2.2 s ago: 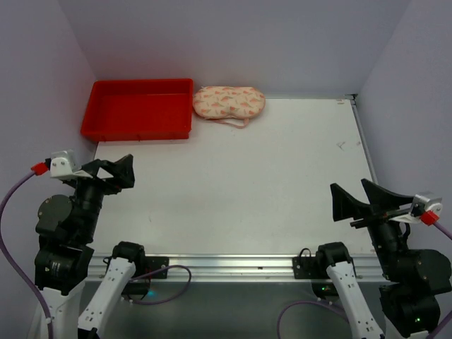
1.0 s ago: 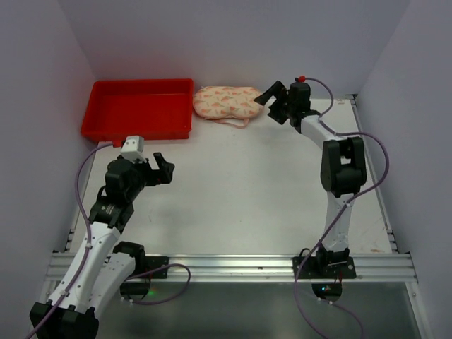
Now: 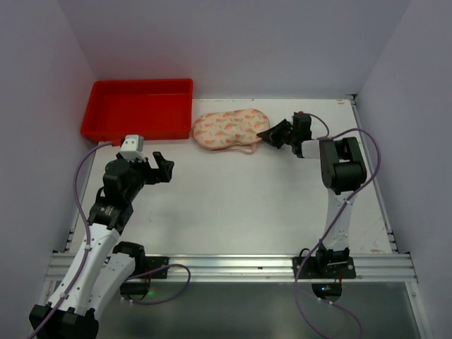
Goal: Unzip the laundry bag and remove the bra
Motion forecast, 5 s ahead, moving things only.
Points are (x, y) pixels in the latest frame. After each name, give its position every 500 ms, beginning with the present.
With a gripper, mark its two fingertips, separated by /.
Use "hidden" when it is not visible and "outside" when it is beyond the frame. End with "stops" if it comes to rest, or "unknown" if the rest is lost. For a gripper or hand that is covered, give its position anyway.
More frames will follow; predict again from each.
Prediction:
peach floral laundry bag: (231, 130) (233, 178) (239, 191) (239, 191) (237, 204) (236, 208) (236, 208) (241, 201) (245, 185) (242, 173) (238, 171)
robot's left gripper: (149, 162)/(172, 162) (159, 172)/(180, 173) (179, 177)/(196, 178) (222, 153)/(238, 156) (209, 192)/(225, 193) (202, 202)/(216, 200) (214, 224)/(227, 221) (227, 221)/(227, 221) (243, 196)/(243, 196) (241, 189)/(241, 189) (239, 187)/(239, 187)
robot's right gripper: (258, 134)/(258, 134) (262, 169)/(264, 170) (268, 159)/(286, 164) (266, 191)/(281, 202) (244, 158)/(260, 166) (247, 161)/(264, 165) (257, 202)/(274, 204) (256, 200)/(273, 202) (255, 198)/(270, 197) (243, 215)/(255, 213) (239, 205)/(248, 204)

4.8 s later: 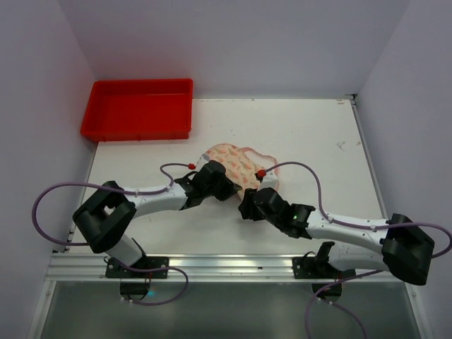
peach floral laundry bag: (238, 171) (238, 170) (235, 170) (238, 176) (231, 171) (227, 169) (225, 171) (246, 176) (242, 195) (242, 196) (236, 185)
robot's left gripper: (240, 187)/(240, 187) (239, 185)/(239, 185) (237, 182)/(237, 182) (227, 188)/(227, 188) (209, 185)/(224, 182) (194, 202)/(209, 191) (205, 195)/(205, 195) (210, 182)/(211, 182) (190, 182)/(208, 173) (204, 188)/(206, 186) (202, 187)/(202, 187)
robot's right gripper: (240, 207)/(250, 205) (240, 203)/(247, 203) (244, 200)/(244, 200) (256, 202)/(256, 202) (237, 212)/(237, 212) (207, 206)/(207, 206) (216, 210)/(216, 210) (239, 211)/(239, 211) (204, 202)/(204, 202) (203, 203)/(203, 203) (255, 210)/(255, 210)

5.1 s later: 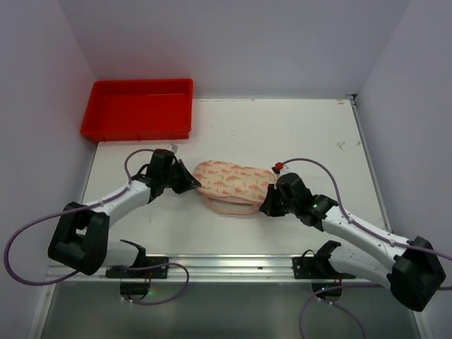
peach floral laundry bag: (235, 184) (230, 176) (221, 177) (220, 177) (217, 177) (211, 183) stops
robot's left gripper: (199, 184)/(199, 184) (198, 160)/(212, 154) (185, 194)/(200, 183) (200, 193)/(200, 193) (201, 200)/(201, 200) (192, 208)/(197, 207) (184, 180)/(201, 175) (190, 181)/(198, 178) (188, 184)/(195, 182) (188, 185)/(192, 184) (193, 186)/(193, 186)
robot's right gripper: (261, 209)/(261, 209) (246, 214)/(246, 214) (196, 208)/(196, 208) (198, 210)/(198, 210) (248, 210)/(248, 210) (239, 212)/(239, 212) (230, 216)/(249, 211) (235, 205)/(254, 201) stops

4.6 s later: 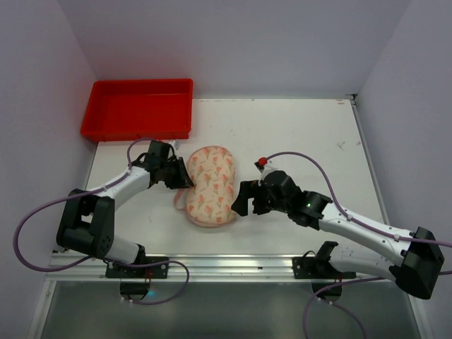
peach floral laundry bag: (210, 186) (211, 184) (213, 183) (219, 184) (231, 188) stops
white bra: hidden hidden (210, 187) (210, 187) (210, 187) (210, 187) (210, 187) (211, 187) (213, 182) (215, 171) (186, 132)
robot's left gripper: (190, 186)/(193, 185) (192, 184)/(192, 184) (229, 156)/(229, 156) (240, 160)/(260, 159) (221, 170)/(242, 169) (194, 184)/(213, 180) (193, 189)/(212, 185) (191, 183)/(210, 181) (205, 183)/(205, 183) (210, 155)/(210, 155) (167, 91)/(167, 91)
robot's right gripper: (232, 207)/(251, 203) (233, 207)/(252, 203) (250, 196)/(268, 193) (269, 191)/(288, 190) (268, 191)/(287, 190) (254, 197)/(273, 194) (250, 200)/(268, 196) (247, 201)/(266, 197) (246, 202)/(264, 197) (247, 201)/(265, 197) (251, 196)/(270, 192)

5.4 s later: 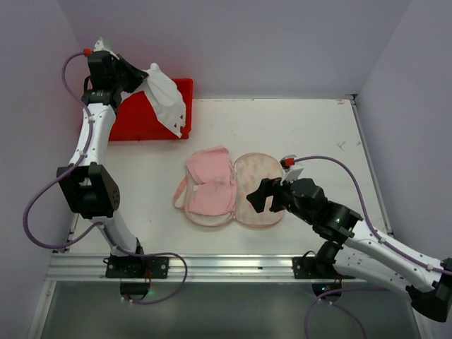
white bra: (161, 98) (159, 96) (155, 102) (150, 114) stops
pink bra: (212, 182) (212, 182) (212, 182) (212, 182) (212, 181) (213, 181) (221, 169) (207, 128) (161, 79) (136, 87) (149, 102)
robot's left gripper: (146, 73)/(146, 73) (134, 64)/(134, 64) (143, 106)/(148, 97) (151, 104)/(169, 92) (198, 184)/(216, 183) (200, 192)/(212, 191) (211, 182)/(211, 182) (200, 114)/(200, 114) (134, 66)/(134, 66) (120, 79)/(120, 79) (149, 99)/(160, 89)
robot's right gripper: (248, 196)/(268, 191) (242, 197)/(261, 191) (239, 197)/(258, 191) (240, 195)/(259, 190) (253, 198)/(272, 199) (251, 204)/(270, 205) (250, 204)/(268, 205) (256, 195)/(274, 196) (256, 194)/(275, 194) (250, 193)/(269, 192) (247, 193)/(266, 192)

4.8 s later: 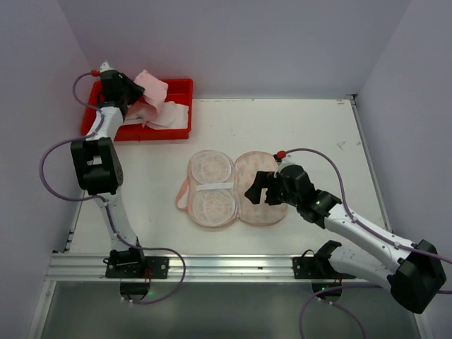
peach floral laundry bag: (236, 189) (236, 189) (235, 189) (227, 187) (248, 183) (253, 182) (252, 185) stops
pink bra: (148, 98) (150, 108) stops
robot's left gripper: (141, 90)/(143, 88) (137, 106)/(154, 93) (166, 183)/(185, 177) (170, 194)/(188, 189) (187, 198)/(204, 194) (200, 197)/(216, 193) (197, 204)/(213, 200) (191, 187)/(210, 182) (138, 149)/(163, 141) (75, 169)/(106, 159) (91, 181)/(120, 172)
robot's right gripper: (246, 193)/(265, 192) (263, 189)/(283, 194) (273, 191)/(289, 199) (272, 194)/(273, 195) (290, 181)/(290, 181) (272, 171)/(272, 171) (238, 187)/(239, 187) (227, 172)/(247, 171) (313, 139)/(339, 147) (365, 181)/(394, 187) (355, 189)/(383, 192)

